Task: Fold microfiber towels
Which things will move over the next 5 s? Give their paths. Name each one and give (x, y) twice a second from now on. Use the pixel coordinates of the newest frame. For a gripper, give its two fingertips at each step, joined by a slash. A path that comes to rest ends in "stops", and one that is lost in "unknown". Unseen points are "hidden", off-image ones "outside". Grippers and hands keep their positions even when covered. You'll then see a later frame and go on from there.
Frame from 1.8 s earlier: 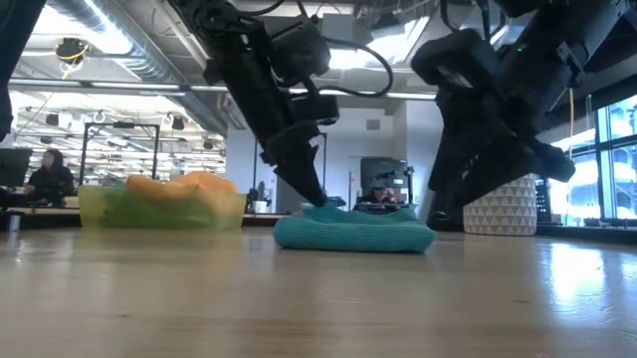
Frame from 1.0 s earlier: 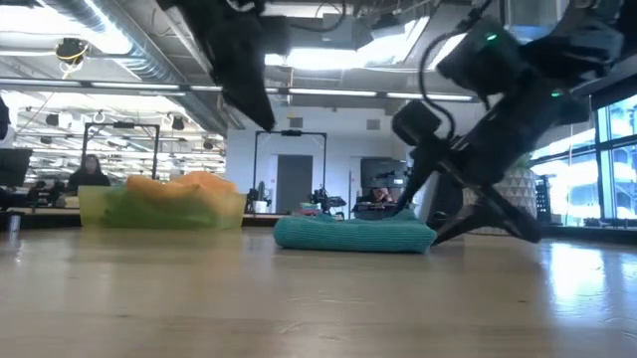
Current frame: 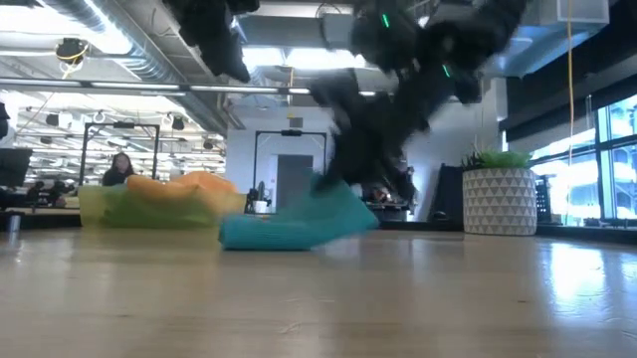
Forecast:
teal microfiber towel: (303, 221) (284, 136) (279, 95) (286, 95) (287, 94) (286, 92) (288, 94) (295, 104) (289, 110) (249, 127) (209, 144)
robot's left gripper: (247, 82)/(243, 74) (263, 58)/(253, 34) (277, 77)/(274, 43) (264, 48)/(259, 3) (276, 68)/(274, 25) (301, 58)/(298, 17) (314, 42)/outside (308, 69)/(301, 28) (302, 72)/(298, 42) (295, 60)/(295, 59) (222, 110)/(222, 110)
robot's right gripper: (319, 209)/(320, 209) (288, 94)/(288, 94) (297, 55)/(297, 55) (303, 63)/(303, 63) (303, 69)/(303, 70) (302, 58)/(302, 59) (304, 61)/(304, 61) (308, 67)/(308, 68) (310, 67)/(310, 68) (314, 68)/(314, 71) (312, 64)/(313, 74)

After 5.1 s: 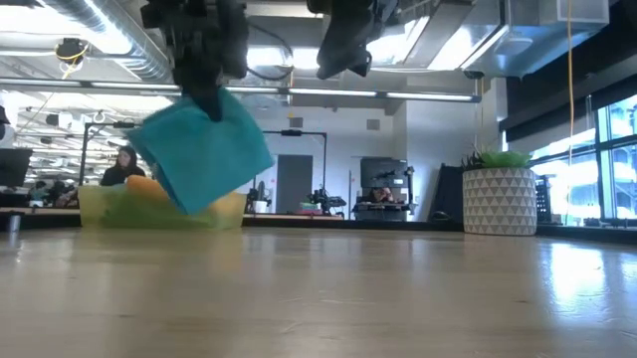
teal microfiber towel: (201, 147) (188, 164) (178, 175) (171, 178) stops
robot's left gripper: (217, 119)/(217, 119) (197, 152)/(197, 152) (188, 186)/(188, 186) (180, 185)/(180, 185) (163, 186)/(169, 183) (175, 157)/(179, 155) (186, 155)/(189, 156) (160, 185)/(164, 185) (180, 78)/(184, 72) (120, 54)/(124, 43) (110, 91)/(110, 90)
robot's right gripper: (316, 66)/(317, 77) (341, 78)/(341, 89) (352, 82)/(352, 94) (348, 87)/(349, 97) (334, 86)/(336, 96) (333, 86)/(336, 96) (333, 85)/(336, 95) (337, 74)/(341, 86) (398, 72)/(398, 72) (447, 110)/(447, 111) (485, 132)/(485, 133)

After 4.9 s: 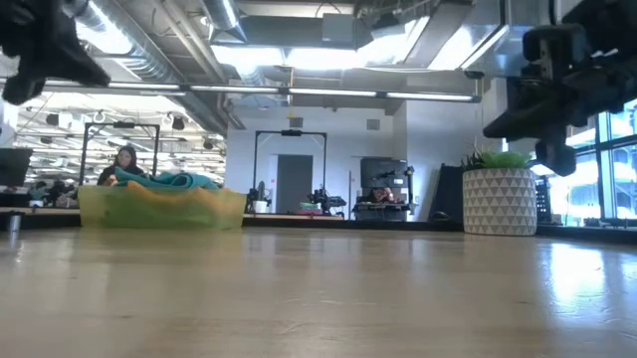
robot's left gripper: (108, 81)/(110, 78) (112, 110)/(112, 110) (149, 102)/(149, 102) (172, 137)/(172, 137) (182, 116)/(182, 116) (188, 97)/(188, 97) (186, 99)/(186, 99) (180, 94)/(180, 94) (185, 101)/(185, 101) stops
robot's right gripper: (481, 133)/(481, 134) (514, 141)/(514, 141) (515, 134)/(515, 135) (515, 132)/(515, 133) (508, 115)/(508, 117) (495, 106)/(495, 107) (487, 102)/(487, 104) (487, 70)/(487, 72) (498, 78)/(497, 79) (500, 83)/(499, 84) (500, 83)/(499, 84)

